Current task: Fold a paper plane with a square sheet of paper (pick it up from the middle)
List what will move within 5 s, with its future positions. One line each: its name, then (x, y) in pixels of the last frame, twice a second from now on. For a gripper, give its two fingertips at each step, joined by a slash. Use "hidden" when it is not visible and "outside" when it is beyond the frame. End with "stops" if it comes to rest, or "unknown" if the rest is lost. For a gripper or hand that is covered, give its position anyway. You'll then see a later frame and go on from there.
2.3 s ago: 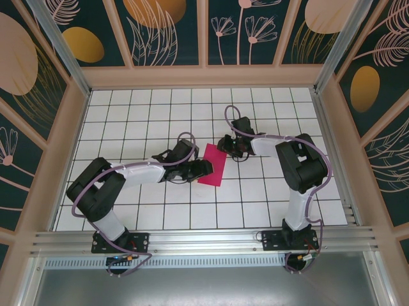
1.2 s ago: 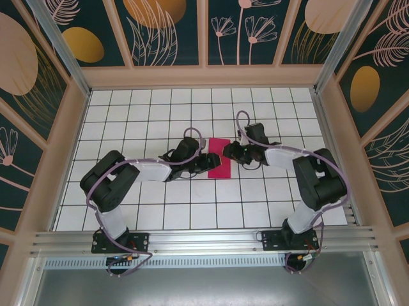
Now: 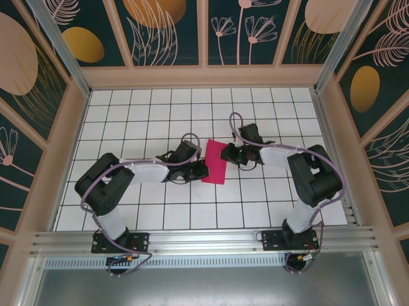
robot's left gripper: (207, 174)/(208, 174) (204, 174)/(206, 173) (208, 175)/(214, 173) (211, 171)/(219, 168) (210, 169)/(216, 166) (211, 170)/(214, 169) (211, 170)/(214, 169) (212, 170)/(214, 169) stops
robot's right gripper: (221, 157)/(224, 158) (217, 157)/(220, 158) (217, 158)/(219, 159) (217, 158)/(219, 159) (218, 155)/(222, 157) (216, 159)/(220, 160) (215, 162)/(219, 163) (218, 165)/(218, 165) stops

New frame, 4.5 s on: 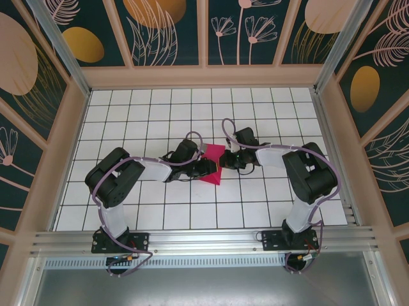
robot's left gripper: (214, 171)/(217, 169) (214, 171)/(217, 169) (214, 172)/(217, 170) (213, 172)/(216, 171) (213, 172)/(215, 171) (213, 172)/(215, 171) (211, 169)/(214, 168) (208, 167)/(210, 167) stops
robot's right gripper: (220, 164)/(220, 164) (220, 165)/(221, 165) (220, 165)/(221, 166) (220, 165)/(221, 165) (221, 158)/(223, 159) (219, 166)/(220, 166) (218, 166)/(219, 166) (218, 166)/(218, 166) (215, 162)/(215, 162) (212, 175)/(212, 175) (215, 179)/(216, 179)

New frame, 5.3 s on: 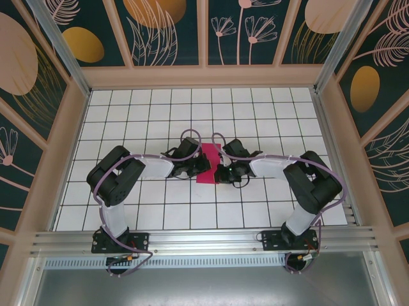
robot's left gripper: (208, 167)/(209, 167) (208, 167)/(209, 167) (208, 167)/(209, 167) (208, 167)/(209, 166) (200, 161)/(201, 161) (195, 157)/(196, 157) (206, 161)/(206, 161) (203, 164)/(203, 164) stops
robot's right gripper: (216, 180)/(217, 180) (219, 183)/(219, 183) (214, 178)/(215, 178) (216, 179)/(216, 179) (216, 179)/(216, 179) (216, 180)/(216, 180) (215, 179)/(216, 179) (215, 179)/(216, 179) (208, 173)/(208, 173) (209, 173)/(209, 173) (220, 183)/(220, 184)

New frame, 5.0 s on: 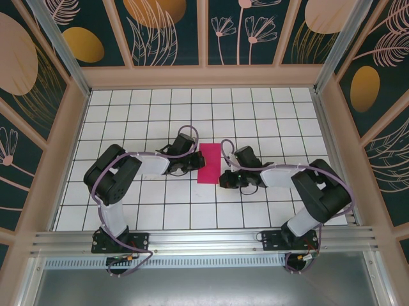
robot's left gripper: (203, 163)/(203, 163) (203, 162)/(204, 162) (200, 160)/(204, 159) (201, 165)/(208, 161) (199, 171)/(206, 166) (197, 174)/(206, 168) (200, 174)/(208, 168) (202, 170)/(207, 167) (201, 168)/(206, 165) (203, 168)/(206, 167) (204, 165)/(205, 165)
robot's right gripper: (220, 184)/(220, 184) (216, 165)/(217, 165) (218, 164)/(219, 165) (221, 163)/(221, 163) (216, 171)/(217, 172) (215, 172)/(216, 173) (215, 173)/(216, 173) (215, 173)/(216, 173) (215, 173)/(216, 173) (215, 173)/(216, 173) (225, 149)/(232, 154)

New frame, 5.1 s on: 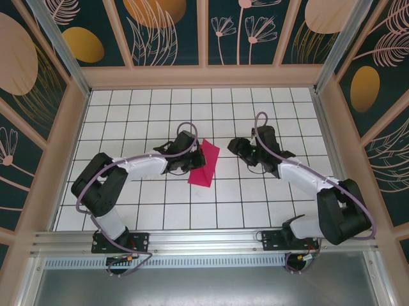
red sheet of paper: (204, 163) (194, 152) (185, 141) (184, 142) (190, 149) (190, 149) (191, 152) (202, 159) (207, 162) stops
robot's left gripper: (203, 162)/(204, 162) (182, 128)/(183, 128) (184, 141)/(185, 142) (193, 152)/(196, 154) (196, 137)/(215, 138) (156, 150)/(175, 141) (143, 157)/(161, 145) (147, 155)/(164, 144) (166, 150)/(178, 143) (198, 149)/(203, 147) (199, 154)/(203, 152)
robot's right gripper: (229, 146)/(238, 153) (238, 144)/(252, 153) (245, 144)/(261, 156) (253, 144)/(269, 157) (250, 141)/(266, 154) (197, 139)/(210, 144) (177, 146)/(187, 149) (185, 158)/(195, 155) (200, 158)/(212, 158) (217, 164)/(228, 170) (214, 171)/(223, 177)

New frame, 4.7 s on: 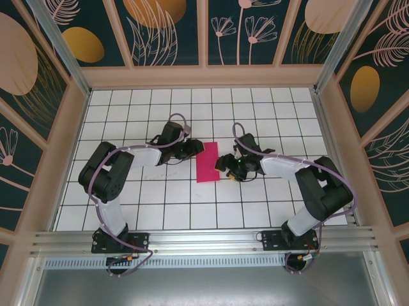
robot's right gripper: (217, 169)/(227, 175) (213, 173)/(221, 178) (213, 176)/(219, 179) (215, 175)/(215, 176) (207, 166)/(208, 167) (203, 164)/(204, 165) stops

